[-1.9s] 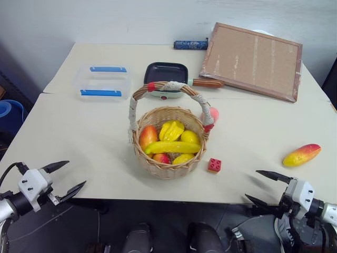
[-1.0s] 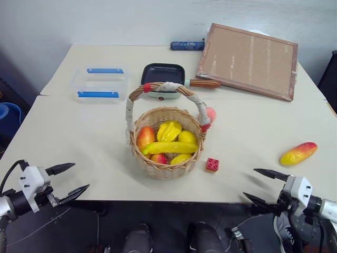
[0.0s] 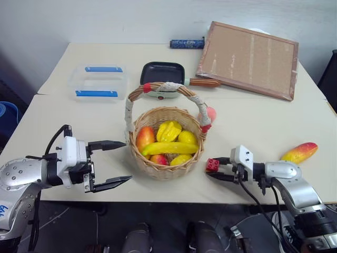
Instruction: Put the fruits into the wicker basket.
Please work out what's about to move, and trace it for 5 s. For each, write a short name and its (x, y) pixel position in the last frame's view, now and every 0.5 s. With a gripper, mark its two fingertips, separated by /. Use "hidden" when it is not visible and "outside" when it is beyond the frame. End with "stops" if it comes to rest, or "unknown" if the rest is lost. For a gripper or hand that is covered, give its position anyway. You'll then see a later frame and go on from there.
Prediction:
red toy brick: (212, 166) (301, 146) hidden (333, 155) (335, 158) (336, 158) (336, 158) hidden (336, 160) (336, 162) hidden
pink peach: (208, 115) (208, 115) (203, 113) (200, 112) (202, 112) (206, 109) (223, 104) (227, 137) (176, 148) (170, 154) (170, 154)
long red-yellow mango: (299, 153) (299, 153) (294, 149) (290, 146) (295, 147) (295, 147) (297, 149) (298, 150) (295, 149) (298, 151) (297, 151)
wicker basket: (167, 137) (167, 137) (162, 137) (158, 137) (160, 136) (161, 136) (162, 136) (165, 136) (163, 135) (166, 135) (167, 136)
left gripper: (127, 144)/(133, 177) (129, 143)/(136, 175) (130, 138)/(137, 170) (118, 137)/(128, 164) (114, 132)/(126, 157) (116, 128)/(129, 154) (115, 120)/(130, 148) (118, 126)/(131, 153) (113, 134)/(125, 159) (117, 134)/(128, 158) (130, 131)/(140, 157)
right gripper: (210, 159)/(205, 172) outside outside (307, 100)/(282, 118) (219, 99)/(211, 110) (201, 101)/(194, 108) (221, 94)/(213, 102) (223, 124)/(217, 136) (170, 127)/(165, 149) (193, 122)/(182, 150) (282, 150)/(265, 168)

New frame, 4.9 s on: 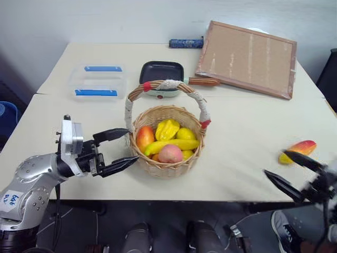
pink peach: (170, 154) (169, 154) (168, 155) (167, 155) (165, 155) (164, 156) (167, 157) (167, 157) (205, 140) (242, 124) (264, 111)
long red-yellow mango: (298, 152) (296, 150) (294, 148) (268, 155) (225, 160) (162, 127) (158, 127) (156, 134) (205, 124) (253, 114) (279, 105)
wicker basket: (167, 135) (166, 136) (164, 136) (163, 136) (160, 136) (157, 137) (158, 137) (158, 137) (204, 126) (249, 114) (275, 104)
left gripper: (130, 131)/(140, 157) (133, 132)/(142, 159) (136, 133)/(145, 160) (132, 134)/(142, 162) (123, 137)/(134, 162) (114, 138)/(126, 163) (112, 140)/(125, 164) (111, 134)/(125, 160) (123, 128)/(135, 153) (135, 122)/(144, 147) (143, 119)/(150, 144)
right gripper: (282, 151)/(264, 170) (282, 148)/(268, 161) (283, 146)/(273, 153) (266, 153)/(260, 163) (237, 159)/(233, 180) (173, 132)/(166, 150) (201, 138)/(203, 164) (185, 102)/(185, 128) (231, 103)/(229, 120) (277, 104)/(272, 112) (303, 102)/(297, 104)

